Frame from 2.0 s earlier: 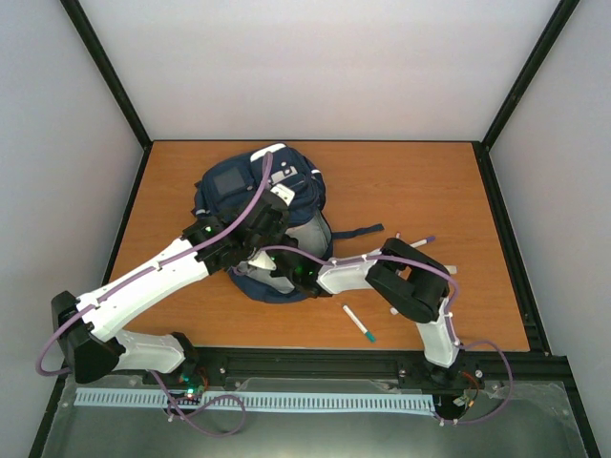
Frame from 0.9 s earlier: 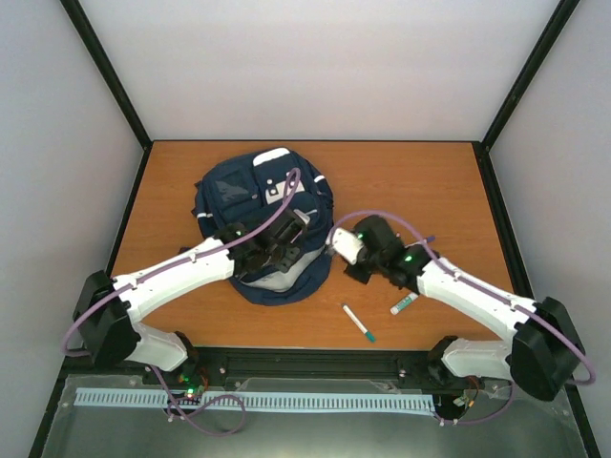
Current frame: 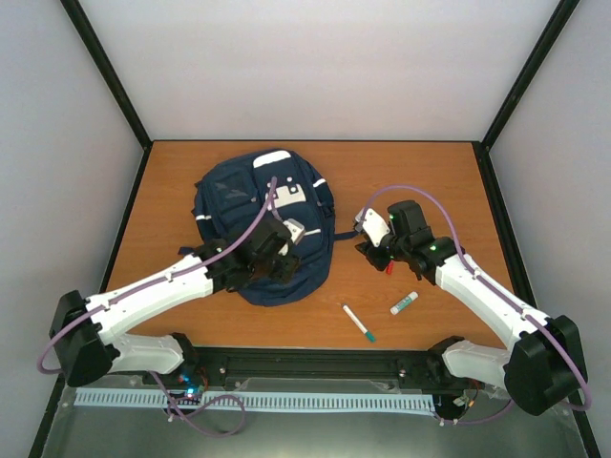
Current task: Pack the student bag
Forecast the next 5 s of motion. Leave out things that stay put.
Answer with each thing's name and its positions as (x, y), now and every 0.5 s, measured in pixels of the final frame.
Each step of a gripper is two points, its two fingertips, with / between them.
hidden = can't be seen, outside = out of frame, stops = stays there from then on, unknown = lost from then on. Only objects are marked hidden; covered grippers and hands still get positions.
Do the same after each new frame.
robot's left gripper: (282, 252)/(298, 262) (220, 258)/(247, 256) (220, 278)/(244, 270) (253, 281)/(267, 278) (241, 280)/(258, 277) (247, 291)/(254, 289) (294, 291)/(296, 290) (263, 277)/(284, 275) (257, 277)/(271, 270) (269, 284)/(273, 282) (264, 281)/(264, 281)
robot's right gripper: (357, 247)/(365, 237) (346, 257)/(354, 244) (336, 268)/(342, 257) (330, 258)/(337, 249) (329, 261)/(335, 253) (325, 261)/(332, 255) (337, 244)/(346, 237) (332, 244)/(339, 234) (309, 281)/(314, 272) (299, 289)/(304, 280) (288, 290)/(293, 282)

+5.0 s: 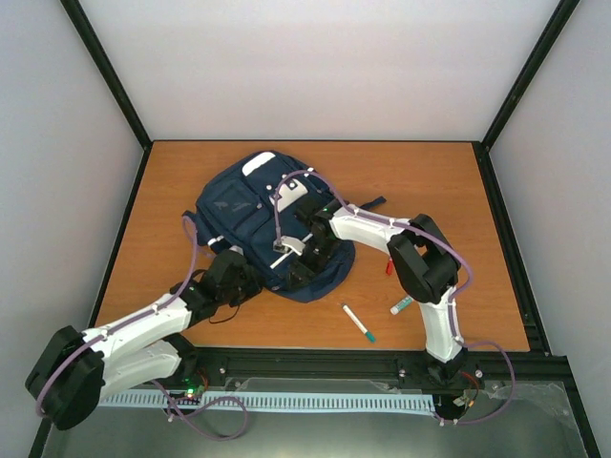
robot's left gripper: (264, 281)/(264, 281) (266, 279)/(266, 279) (266, 278)/(266, 278) (261, 286)/(271, 279) (262, 298)/(271, 290) (272, 293)/(275, 290) (271, 292)/(273, 290) (265, 292)/(275, 285) (269, 298)/(286, 297) (266, 299)/(281, 302) (271, 298)/(284, 304)
robot's right gripper: (287, 290)/(293, 283) (275, 291)/(279, 286) (277, 285)/(280, 280) (283, 304)/(288, 293) (284, 307)/(289, 293) (284, 309)/(287, 297) (286, 295)/(289, 286) (300, 303)/(302, 291) (306, 276)/(310, 267) (302, 267)/(306, 260) (302, 266)/(305, 259)

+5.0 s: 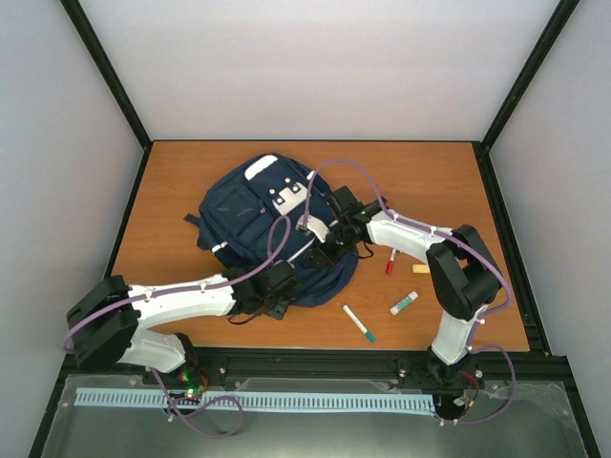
robot's left gripper: (271, 298)/(284, 304) (272, 302)/(280, 306) (275, 304)/(276, 304) (290, 312)/(290, 312) (319, 311)/(319, 311) (327, 301)/(334, 305) (288, 291)/(305, 302) (294, 296)/(309, 306) (288, 294)/(304, 303) stops
robot's right gripper: (302, 266)/(306, 259) (302, 266)/(306, 259) (303, 265)/(306, 259) (303, 266)/(307, 260) (304, 268)/(308, 262) (325, 243)/(330, 237) (344, 278)/(348, 268) (342, 306)/(345, 297) (355, 268)/(360, 261) (357, 274)/(363, 265) (346, 282)/(352, 272)

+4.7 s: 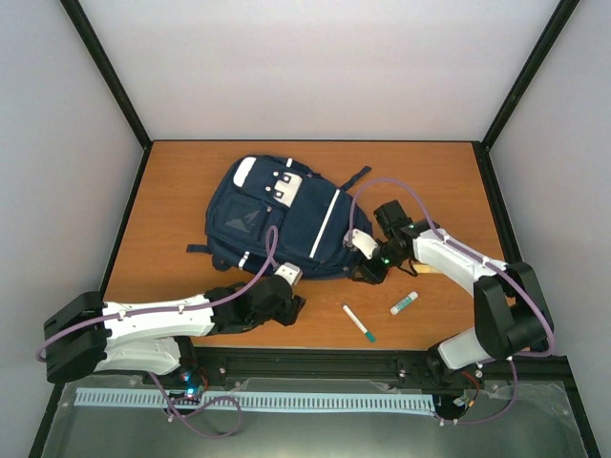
robot's left gripper: (288, 293)/(305, 302) (286, 291)/(304, 300) (284, 290)/(302, 298) (287, 290)/(305, 299) (297, 288)/(314, 297) (299, 286)/(316, 295) (314, 277)/(329, 289) (334, 266)/(347, 279) (344, 257)/(354, 267) (350, 261)/(351, 262) (349, 262)/(350, 263)

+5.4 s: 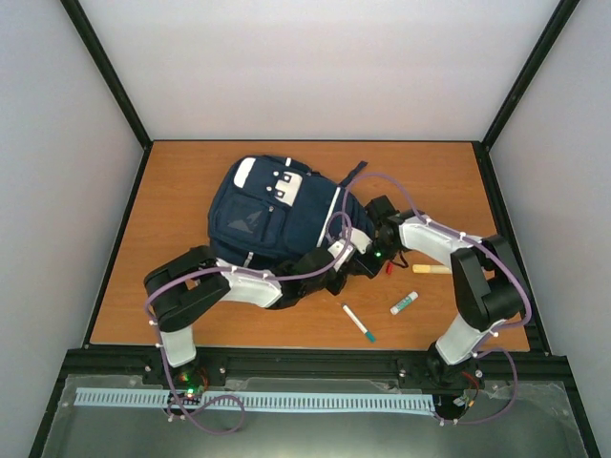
navy blue backpack: (286, 217) (290, 217) (287, 221) (288, 222) (288, 225) (285, 230) (285, 236) (285, 241) (292, 232) (300, 221) (299, 221)
robot's left gripper: (348, 264)/(349, 265) (313, 288)/(313, 288) (317, 268)/(329, 277) (344, 269)/(349, 277) (337, 278)/(337, 278) (305, 287)/(305, 287) (236, 280)/(263, 277) (219, 291)/(244, 276) (230, 241)/(252, 228) (251, 225)/(274, 224) (290, 258)/(306, 270)
robot's right gripper: (355, 272)/(355, 271) (375, 260)/(376, 260) (365, 273)/(366, 273) (365, 276)/(365, 275) (372, 271)/(373, 271) (371, 260)/(372, 260) (373, 261)/(374, 260) (366, 275)/(367, 274) (347, 285)/(347, 285) (339, 277)/(340, 277) (343, 278)/(344, 277)

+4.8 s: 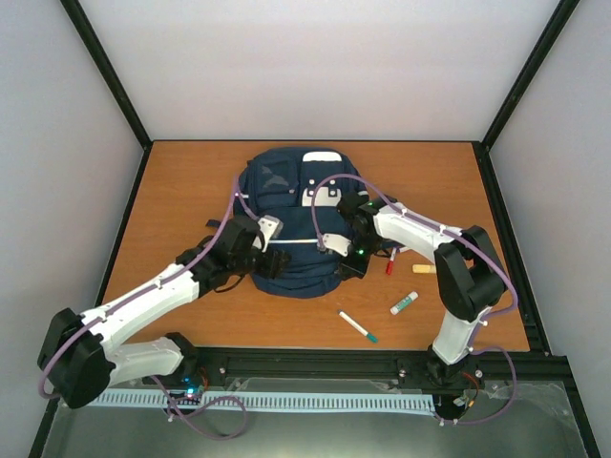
robot's left gripper: (273, 251)/(290, 258) (302, 269)/(315, 283) (311, 269)/(313, 271) (310, 271)/(310, 271) (304, 273)/(304, 273) (304, 273)/(304, 273) (303, 268)/(305, 270) (286, 232)/(318, 248) (257, 231)/(293, 236) (237, 245)/(271, 244) (249, 263)/(277, 260)
robot's right gripper: (343, 278)/(343, 277) (344, 279)/(344, 278) (344, 279)/(345, 278) (357, 271)/(358, 270) (364, 251)/(365, 251) (364, 248)/(365, 247) (364, 232)/(370, 225) (366, 214)/(389, 187) (369, 278)/(378, 253) (370, 285)/(377, 264) (354, 253)/(363, 237)

